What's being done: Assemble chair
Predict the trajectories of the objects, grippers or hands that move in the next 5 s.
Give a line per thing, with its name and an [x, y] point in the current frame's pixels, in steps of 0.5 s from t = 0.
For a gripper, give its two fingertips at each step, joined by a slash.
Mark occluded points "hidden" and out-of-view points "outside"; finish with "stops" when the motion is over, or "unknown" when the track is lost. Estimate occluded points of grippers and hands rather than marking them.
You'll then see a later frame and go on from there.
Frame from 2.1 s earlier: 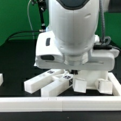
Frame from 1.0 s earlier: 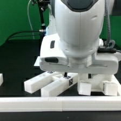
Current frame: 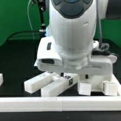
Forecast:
white chair seat with legs: [96, 77] [95, 77] [93, 76] [92, 76] stops
gripper: [64, 76]/[85, 77] [63, 76]/[84, 77] [61, 73]/[81, 75] [61, 72]/[82, 75] [52, 63]/[74, 65] [48, 61]/[70, 62] [45, 55]/[66, 51] [45, 55]/[64, 47] [51, 58]/[69, 51] [54, 56]/[72, 50] [55, 60]/[73, 55]

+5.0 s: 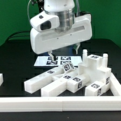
small white cube nut: [68, 67] [68, 67] [68, 67] [66, 66] [65, 66] [66, 66] [66, 66] [66, 66] [65, 65] [60, 63] [50, 59]
gripper: [55, 60]/[73, 55] [58, 67]/[75, 62] [61, 68]/[75, 64] [68, 66]/[69, 65] [67, 65]/[68, 65] [60, 60]/[65, 58] [56, 65]/[70, 58] [57, 68]/[71, 62] [60, 70]/[69, 66] [61, 68]/[67, 65] [44, 62]/[51, 60]

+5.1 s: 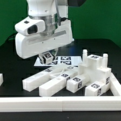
white chair backrest: [54, 77] [54, 77] [54, 77] [54, 77] [54, 77] [54, 77] [54, 77] [54, 77] [54, 77] [54, 77] [53, 74]
small white cube nut: [48, 58] [38, 59] [33, 61] [30, 63] [29, 66] stops
gripper: [44, 63]/[51, 60] [38, 64]/[44, 61] [29, 65]/[36, 62] [26, 67]/[32, 65] [24, 68]/[34, 65] [25, 64]/[43, 61] [30, 60]/[46, 62] [34, 64]/[45, 70] [36, 68]/[47, 74] [38, 74]/[50, 80] [40, 76]/[47, 79]

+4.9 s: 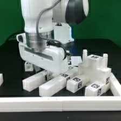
white chair backrest: [54, 77] [52, 63] [51, 50] [62, 38] [76, 35] [92, 38] [96, 41] [99, 45] [100, 47] [97, 46] [95, 46]
gripper: [40, 76]/[47, 79] [38, 73]/[44, 75] [35, 51]/[41, 52] [54, 32]/[60, 33] [60, 35]/[67, 36] [75, 38]/[83, 39] [79, 41]/[87, 42] [82, 45]/[90, 46] [83, 46]/[91, 47] [81, 46]/[89, 47] [76, 46]/[84, 47]

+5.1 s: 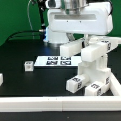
white chair seat with legs: [91, 76] [91, 76] [91, 77] [90, 77] [89, 78] [88, 79] stops
white chair backrest: [94, 46] [99, 46] [101, 48] [98, 53] [97, 57] [93, 60] [92, 61] stops
gripper: [76, 46]/[84, 47] [82, 45]/[90, 46] [83, 48]/[91, 49] [81, 51]/[89, 52] [79, 56]/[87, 57] [72, 58]/[85, 59] [69, 56]/[89, 57] [73, 41]/[94, 41] [73, 42]/[93, 41] [72, 45]/[93, 44] [72, 50]/[93, 50]

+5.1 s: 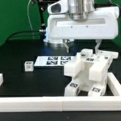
white chair seat with legs: [88, 79] [89, 78] [92, 78] [92, 79] [92, 79] [94, 80] [96, 80] [97, 80] stops
white chair backrest: [92, 61] [94, 61] [96, 61] [97, 62] [97, 62] [96, 62] [97, 62] stops
gripper: [73, 53]/[93, 53] [76, 56]/[96, 57] [81, 56]/[89, 56] [82, 56]/[87, 57] [82, 56]/[87, 57] [80, 57]/[86, 57] [79, 59]/[85, 58] [79, 60]/[85, 59] [79, 60]/[85, 59] [73, 60]/[92, 57] [67, 48]/[88, 46]

